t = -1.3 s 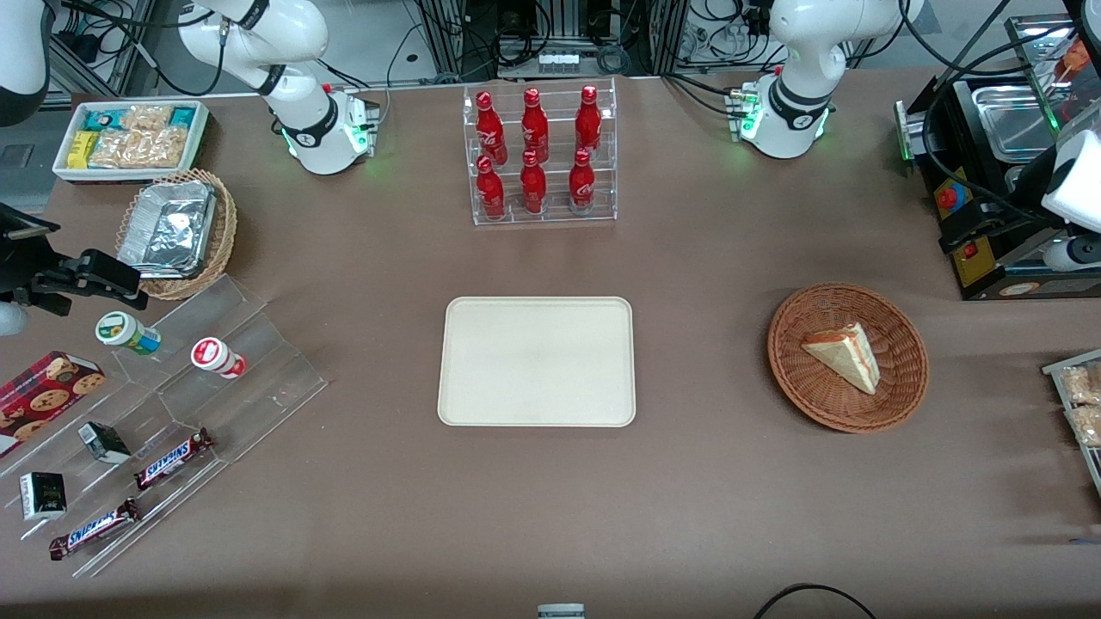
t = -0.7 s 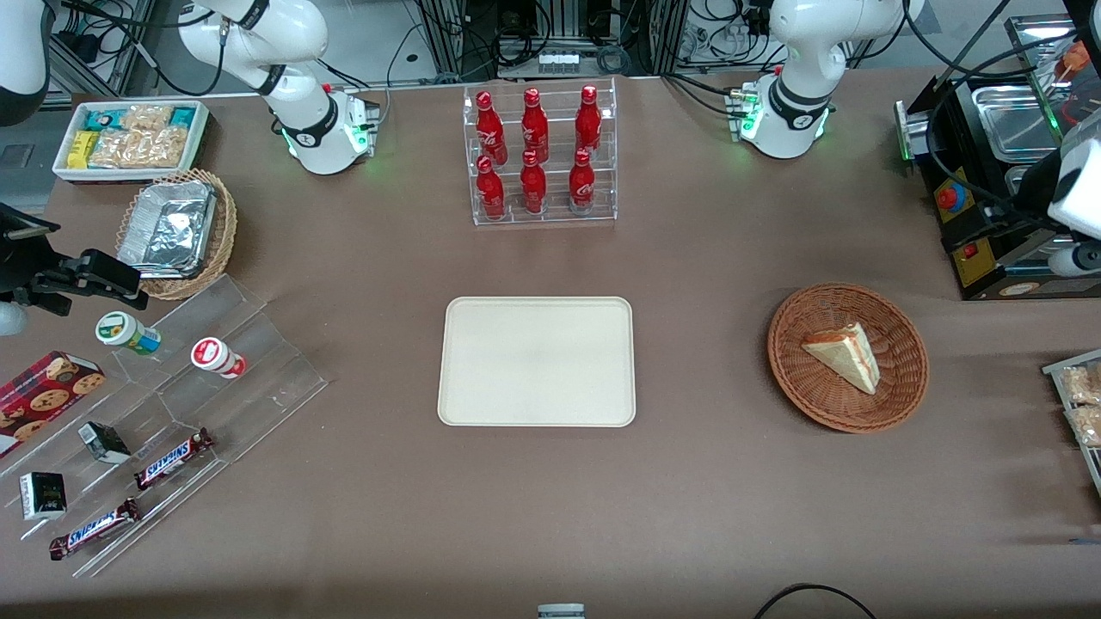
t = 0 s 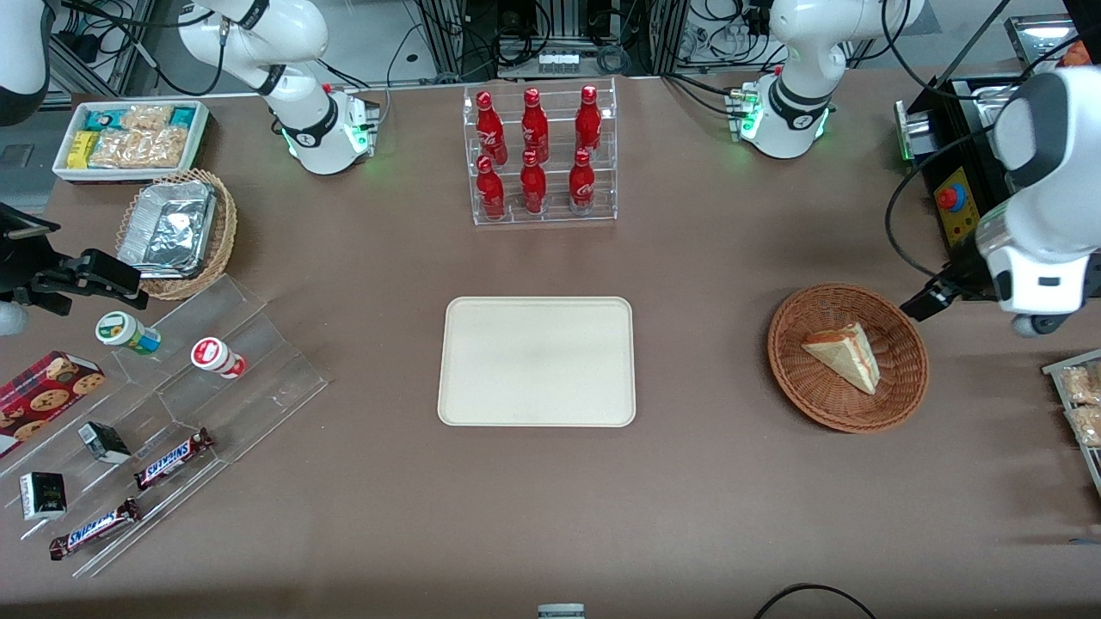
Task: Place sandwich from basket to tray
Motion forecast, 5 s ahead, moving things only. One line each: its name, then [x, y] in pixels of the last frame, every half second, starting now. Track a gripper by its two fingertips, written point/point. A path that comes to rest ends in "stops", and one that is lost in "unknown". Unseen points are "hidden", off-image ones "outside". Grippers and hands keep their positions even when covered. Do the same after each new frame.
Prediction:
triangular sandwich: [845, 356] [845, 356] [845, 356] [845, 356] [845, 356] [844, 352] [836, 342] [790, 329] [681, 337] [586, 354] [581, 361]
gripper: [906, 311]/[945, 272] [871, 334]/[904, 299] [857, 350]/[887, 317] [847, 363]/[873, 331] [841, 363]/[866, 331] [841, 354]/[850, 343] [854, 326]/[860, 319] [783, 309]/[790, 305] [672, 303]/[680, 301] [580, 327]/[588, 327] [578, 343]/[585, 343]

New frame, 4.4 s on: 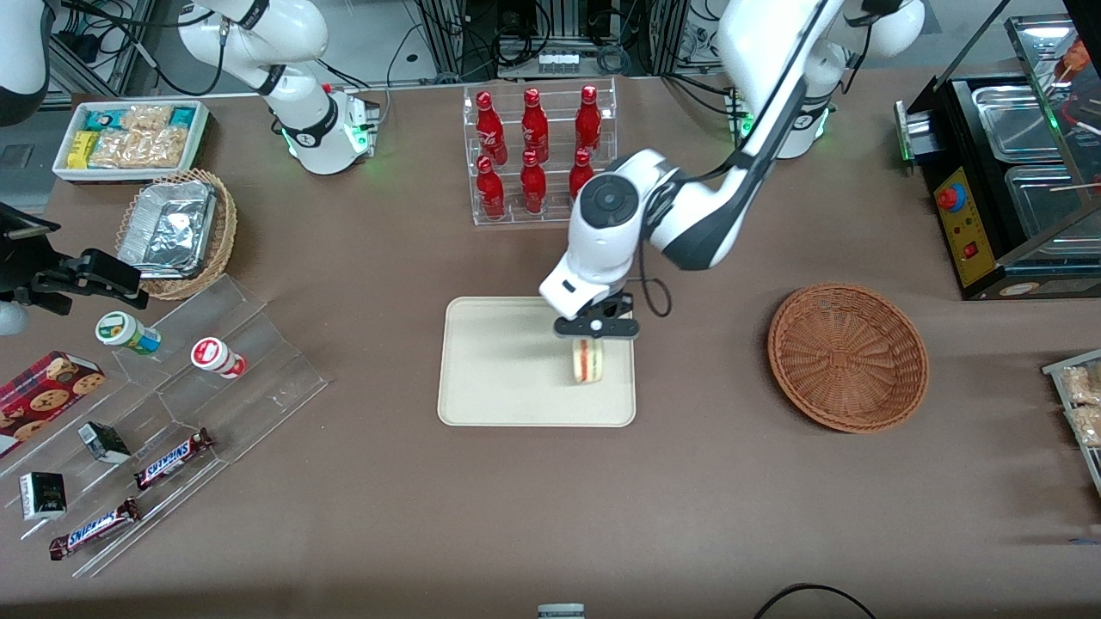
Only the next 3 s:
gripper: [585, 323]/[592, 323] [577, 342]/[584, 342] [571, 345]/[597, 346] [595, 342]/[649, 331] [688, 326]/[745, 302] [825, 299]/[885, 271] [894, 260]/[955, 240]

